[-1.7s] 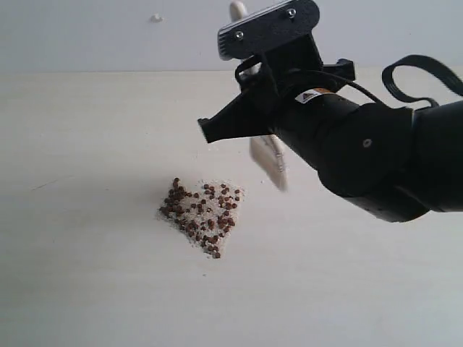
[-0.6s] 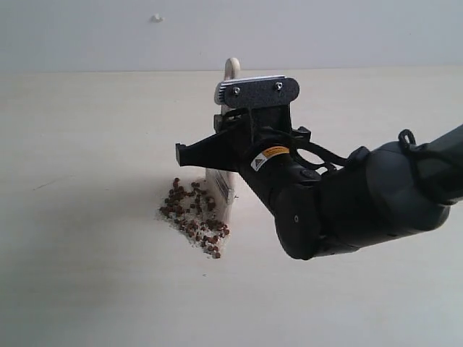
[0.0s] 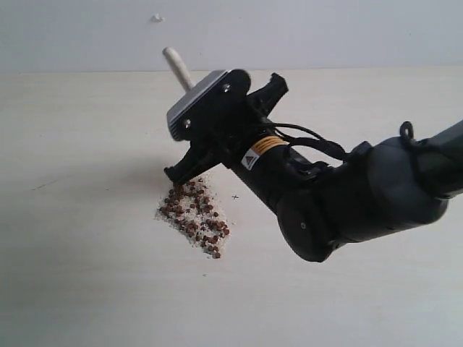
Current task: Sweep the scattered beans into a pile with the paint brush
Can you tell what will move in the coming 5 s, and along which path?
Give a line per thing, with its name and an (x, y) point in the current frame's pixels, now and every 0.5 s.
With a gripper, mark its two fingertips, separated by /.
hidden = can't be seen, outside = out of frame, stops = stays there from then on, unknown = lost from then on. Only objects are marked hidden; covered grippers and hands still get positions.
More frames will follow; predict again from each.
wooden paint brush: (216, 134) (211, 126) (206, 118) (214, 132) (240, 182) (244, 206) (214, 192) (205, 161) (204, 154) (174, 128) (138, 94)
brown beans and white grains: (194, 216) (194, 217) (193, 217) (193, 218) (191, 218) (190, 218) hidden hidden (183, 218) stops
robot's right gripper: (190, 101)/(197, 95) (166, 130)/(171, 123) (144, 148)/(150, 140) (247, 74)/(256, 70) (273, 149)/(283, 147) (241, 171)/(250, 170) (198, 158)/(207, 157) (190, 120)/(200, 119) (189, 124)/(196, 119) (167, 142)/(174, 137) (156, 115)/(163, 109)

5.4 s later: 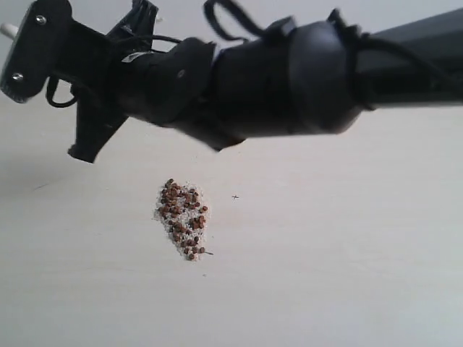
wooden paint brush: (109, 67) (160, 127) (143, 120) (149, 128) (154, 134) (161, 143) (163, 144) (164, 137) (171, 149) (175, 173) (179, 198)
robot's right gripper: (80, 81)/(84, 71) (129, 139)/(128, 130) (115, 107)/(113, 98) (128, 114)/(127, 107) (141, 137)/(139, 130) (143, 140)/(142, 135) (142, 139)/(143, 135) (139, 128)/(139, 122) (191, 97)/(193, 92) (195, 167)/(194, 159) (159, 180)/(158, 171)

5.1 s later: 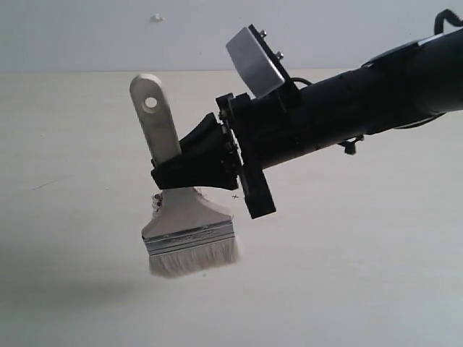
wooden paint brush: (180, 202) (181, 236) (177, 220) (172, 202) (164, 167) (185, 171) (225, 209) (265, 247) (290, 251) (305, 231) (310, 231)
robot's right gripper: (155, 179)/(155, 171) (158, 207)/(159, 201) (152, 195)/(152, 189) (146, 174)/(147, 168) (140, 159)/(141, 154) (142, 66)/(146, 63) (289, 146)/(298, 146) (289, 197)/(297, 199) (264, 213)/(271, 215) (279, 194)/(290, 197) (283, 159)/(308, 163)

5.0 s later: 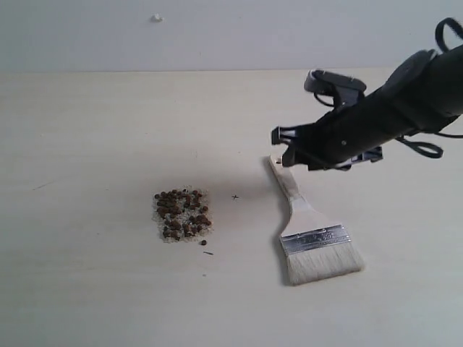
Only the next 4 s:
robot's right gripper: (283, 159)/(308, 163) (396, 99)/(396, 99) (439, 159)/(439, 159) outside outside outside stops

